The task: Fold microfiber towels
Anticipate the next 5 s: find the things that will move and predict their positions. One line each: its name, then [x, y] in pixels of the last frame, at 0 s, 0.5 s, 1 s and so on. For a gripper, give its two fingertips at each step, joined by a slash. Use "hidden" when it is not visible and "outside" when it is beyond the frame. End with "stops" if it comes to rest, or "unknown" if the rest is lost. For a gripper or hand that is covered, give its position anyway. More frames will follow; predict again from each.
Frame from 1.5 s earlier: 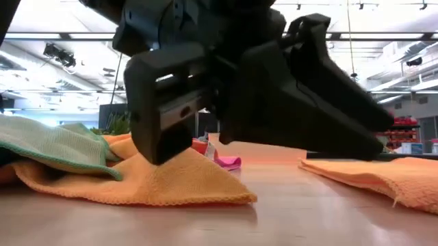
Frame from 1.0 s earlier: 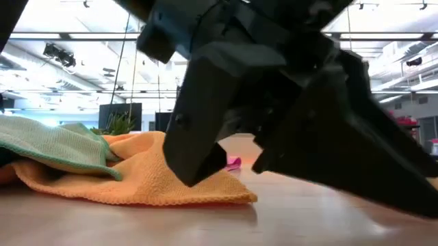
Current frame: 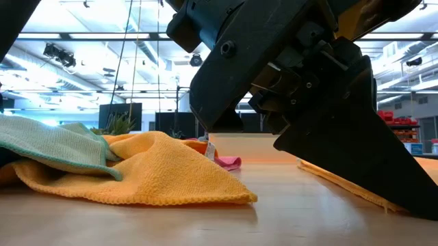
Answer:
orange microfiber towel: [383, 182] [375, 174] [367, 166] [359, 157] [359, 169] [359, 169] [359, 169] [354, 167] [350, 165] stops
robot's left gripper: [418, 218]/[421, 227] [414, 219]/[414, 221] [341, 5]/[341, 4] [307, 133]/[307, 133] [305, 132]/[305, 133] [306, 130]/[305, 128] [313, 153]/[314, 153] [289, 161]/[290, 161] [288, 144]/[289, 144] [279, 162]/[279, 162] [275, 120]/[276, 120]
robot's right gripper: outside outside outside outside outside [434, 114]/[432, 120] outside [406, 163]/[406, 163] [399, 131]/[399, 131] [418, 177]/[418, 177] [397, 131]/[397, 131]

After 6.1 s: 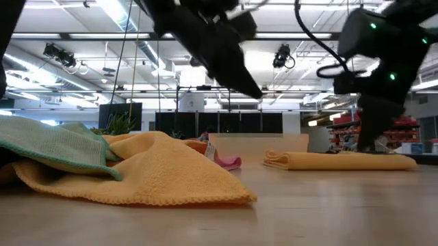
orange microfiber towel: [340, 161] [341, 161] [355, 161] [368, 160] [370, 160] [370, 160] [370, 160] [370, 160] [370, 160] [370, 160] hidden
orange microfiber towel with white tag: [137, 171] [137, 171] [129, 170] [119, 168] [116, 167] [116, 167] [116, 167] [116, 166] [122, 128] [212, 100] [335, 143]
green microfiber towel: [53, 146] [53, 146] [47, 147] [41, 148] [40, 148] [40, 148] [40, 148] [40, 148] [36, 99] [64, 80] [113, 165]
pink microfiber towel: [181, 158] [181, 158] [173, 157] [163, 158] [160, 159] [160, 159] [160, 159] [160, 159] [160, 159] [160, 159] hidden
robot's left gripper: [264, 99]/[264, 98] [188, 111]/[188, 111] [127, 156]/[121, 153] [92, 140]/[85, 139] [100, 70]/[88, 59] [101, 92]/[90, 84] [119, 87]/[108, 82] [119, 85]/[108, 80] [119, 83]/[108, 78] [134, 64]/[123, 58] [125, 109]/[106, 104]
robot's right gripper: [362, 148]/[362, 148] [333, 144]/[333, 144] [348, 170]/[348, 170] [366, 140]/[366, 140] [277, 67]/[277, 68] [174, 100]/[185, 115] [171, 132]/[190, 149] [153, 127]/[170, 145] [179, 59]/[179, 60] outside [407, 45]/[407, 45]

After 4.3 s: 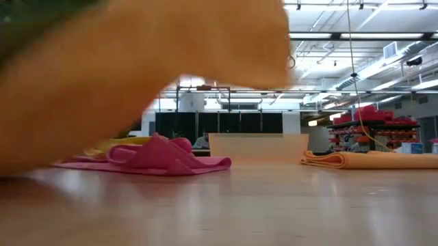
orange microfiber towel with white tag: [130, 72] [335, 143] [335, 142] [335, 141] [331, 142] [321, 146] [310, 151] [308, 154] [305, 147] [302, 139] [280, 90]
green microfiber towel: [31, 24] [113, 164] [113, 165] [113, 167] [104, 161] [83, 144] [62, 128] [57, 129] stops
robot's left gripper: [127, 74]/[116, 69] [128, 60]/[112, 48] [129, 101]/[100, 93] [84, 148]/[47, 139] [63, 124]/[60, 124] [85, 48]/[85, 48] [113, 51]/[110, 42] [236, 110]/[235, 105] [241, 171]/[237, 166] [231, 140]/[230, 139] outside
robot's right gripper: outside [414, 34]/[414, 34] [409, 45]/[409, 45] [407, 44]/[407, 44] [407, 44]/[407, 44] [411, 42]/[411, 42] outside outside outside outside outside

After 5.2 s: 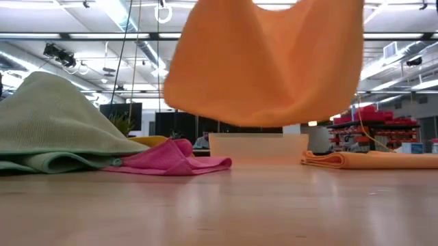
orange microfiber towel with white tag: [266, 60] [266, 108] [267, 157] [266, 185] [267, 187] stops
robot's left gripper: outside [117, 45]/[116, 44] [84, 174]/[82, 174] [91, 155]/[75, 153] [133, 29]/outside [378, 68]/outside outside outside outside outside outside
robot's right gripper: outside outside outside outside outside outside outside outside outside outside/[430, 148] outside

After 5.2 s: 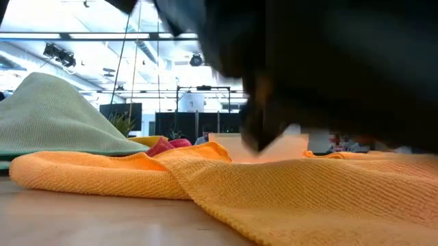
orange microfiber towel with white tag: [267, 189] [291, 116] [319, 93] [328, 71] [287, 75] [287, 112] [287, 149] [290, 157] [289, 163] [291, 169] [291, 169]
robot's left gripper: outside outside outside outside outside outside [210, 87]/[210, 87] [205, 117]/[205, 117] [199, 123]/[203, 123] [197, 121]/[207, 121] [239, 109]/[243, 108]
robot's right gripper: outside outside outside outside outside outside [385, 116]/[385, 116] [372, 135]/[373, 135] [378, 140]/[378, 140] [365, 137]/[368, 134] [388, 95]/[385, 105]

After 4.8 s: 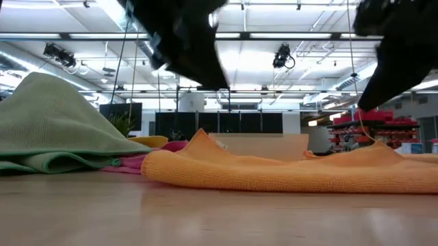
orange microfiber towel with white tag: [291, 169] [291, 169] [332, 179] [332, 179] [328, 190] [346, 191] [354, 187] stops
robot's left gripper: [218, 90]/[227, 88] [246, 163]/[247, 163] [321, 76]/[323, 71] [285, 142]/[285, 142] [279, 178]/[279, 178] [320, 147]/[321, 147] [360, 201]/[362, 201] [269, 118]/[269, 118] [270, 146]/[270, 146] [271, 144]/[257, 155] [256, 154]/[242, 162]
robot's right gripper: [366, 105]/[368, 108] [436, 164]/[435, 165] outside [398, 129]/[398, 129] outside outside [376, 170]/[376, 170] outside outside outside outside

